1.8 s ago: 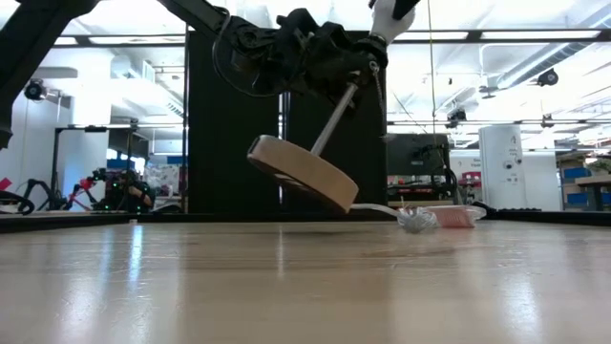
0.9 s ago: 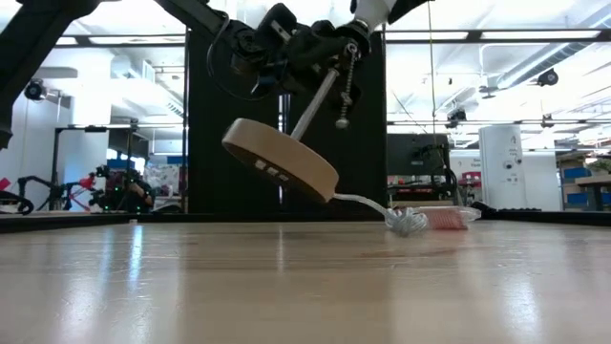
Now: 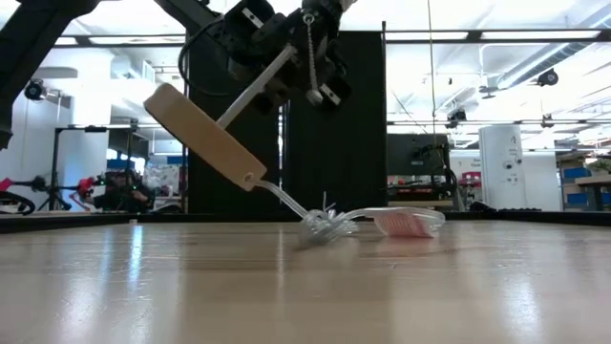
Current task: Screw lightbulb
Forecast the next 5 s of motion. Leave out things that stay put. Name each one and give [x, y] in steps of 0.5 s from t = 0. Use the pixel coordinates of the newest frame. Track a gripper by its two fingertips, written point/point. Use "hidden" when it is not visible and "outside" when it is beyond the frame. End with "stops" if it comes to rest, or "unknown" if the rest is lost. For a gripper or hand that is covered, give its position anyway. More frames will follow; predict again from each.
table lamp with round wooden base: [243, 103] [257, 121] [273, 52] [280, 59] [282, 73] [260, 75] [278, 136] [308, 149] [331, 161] stops
white light bulb: [347, 0] [361, 0] [411, 59] [484, 120] [557, 176] [574, 196] [569, 198] [569, 198] [569, 198] [571, 196] [582, 191]
robot's left gripper: [319, 11]/outside [324, 47]/[310, 28] outside [298, 3]/outside [310, 4]/outside [288, 2]/outside [304, 64]/[304, 55] [336, 81]/[341, 72] [346, 106]/[354, 99] [331, 114]/[341, 107] [347, 100]/[357, 90]
robot's right gripper: outside outside [418, 59]/[403, 66] [491, 132]/[471, 140] [579, 171]/[549, 181] [606, 192]/[571, 203] [599, 197]/[564, 207] [598, 197]/[563, 208] [598, 197]/[563, 208] [600, 195]/[566, 206] outside/[582, 201]

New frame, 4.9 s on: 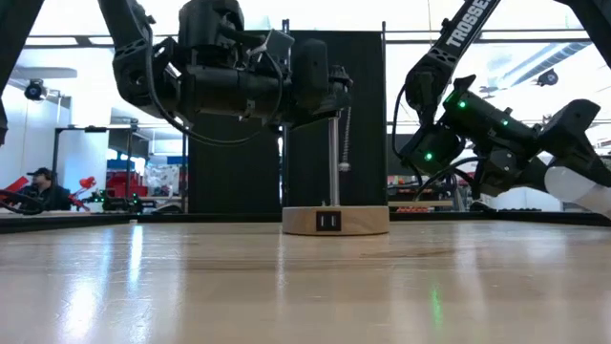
white light bulb: [580, 189] [589, 196] [598, 202] [603, 206] [603, 206] hidden hidden [609, 206] hidden hidden hidden
robot's left gripper: [343, 105]/[354, 98] [349, 98]/[360, 91] [332, 97]/[341, 93] [331, 97]/[340, 93] [318, 108]/[330, 105] [271, 64]/[277, 46] [244, 30]/[246, 4] [222, 12]/outside [185, 5]/outside outside [184, 22]/outside
robot's right gripper: outside/[579, 201] outside outside outside outside/[585, 182] [450, 114]/[438, 129] [410, 76]/[406, 84] [429, 50]/[429, 50] [447, 82]/[447, 82] [447, 81]/[447, 81] [459, 54]/[459, 54]

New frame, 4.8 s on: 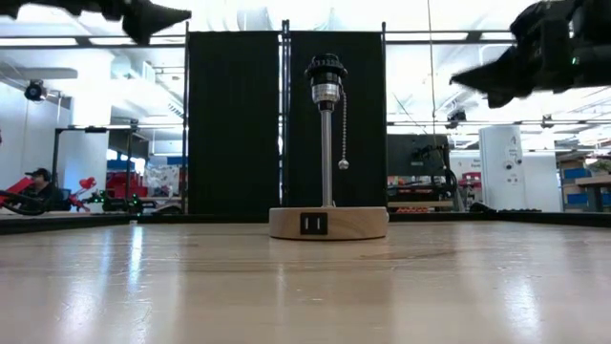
robot's left gripper: outside [184, 46]/[172, 23] [178, 70]/[158, 37] [172, 67]/[146, 34] [171, 70]/[146, 34] [165, 101]/[142, 74] [163, 87]/[144, 61] [168, 101]/[158, 81] [166, 96]/[151, 75] [167, 107]/[152, 87] [167, 110]/[148, 87]
robot's right gripper: [450, 80]/[450, 80] [458, 78]/[458, 78] [462, 66]/[462, 66] [472, 91]/[471, 91] [488, 79]/[488, 79] [487, 100]/[487, 100] [487, 115]/[487, 115] stops

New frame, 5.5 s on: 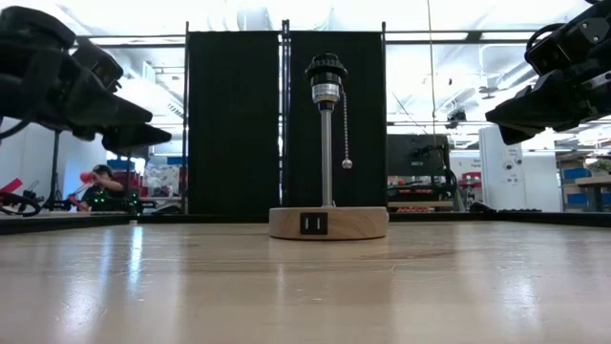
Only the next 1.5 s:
robot's left gripper: [168, 125]/[149, 105] [167, 139]/[148, 121] [166, 148]/[147, 132] [165, 154]/[146, 138]

